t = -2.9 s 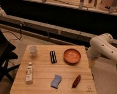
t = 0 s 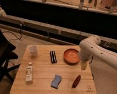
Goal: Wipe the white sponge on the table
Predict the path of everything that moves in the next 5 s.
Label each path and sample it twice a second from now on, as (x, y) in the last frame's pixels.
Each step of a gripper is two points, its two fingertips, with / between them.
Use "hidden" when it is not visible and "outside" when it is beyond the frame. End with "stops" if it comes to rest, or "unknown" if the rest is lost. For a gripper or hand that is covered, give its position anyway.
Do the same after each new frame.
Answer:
robot's right gripper: (83, 69)/(78, 56) (80, 70)/(74, 57) (78, 71)/(72, 58) (76, 71)/(69, 59) (74, 72)/(66, 60) (72, 72)/(64, 61) (70, 73)/(63, 62) (69, 74)/(62, 62) (68, 75)/(61, 63) (67, 76)/(60, 65) (66, 76)/(59, 66)

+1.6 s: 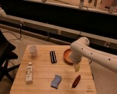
robot's right gripper: (76, 71)/(69, 59) (74, 72)/(66, 60) (71, 73)/(64, 61) (70, 73)/(63, 62) (69, 74)/(62, 62) (68, 75)/(61, 64) (66, 76)/(59, 65) (66, 77)/(58, 66) (65, 78)/(58, 67) (65, 79)/(57, 68) (65, 79)/(57, 70)

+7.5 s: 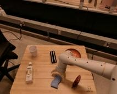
blue-grey sponge: (56, 82) (56, 82) (56, 82) (56, 82) (56, 82) (56, 82) (56, 82) (56, 82) (56, 82) (56, 81) (59, 78)
robot's right gripper: (63, 80)/(52, 74) (63, 81)/(52, 73) (63, 80)/(52, 73) (63, 80)/(52, 73) (63, 80)/(52, 73) (63, 79)/(52, 72) (63, 79)/(52, 72) (62, 81)/(52, 74) (60, 82)/(53, 78) (60, 78)/(59, 78) (61, 75)/(61, 75)

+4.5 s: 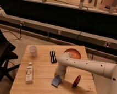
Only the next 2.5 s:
blue-grey sponge: (56, 81) (59, 78) (55, 75) (52, 78) (55, 78) (57, 75)
robot's right gripper: (60, 78)/(59, 78) (61, 75)/(61, 75) (56, 73)/(56, 73) (54, 77)/(54, 77) (59, 76)/(59, 76) (56, 72)/(55, 72)

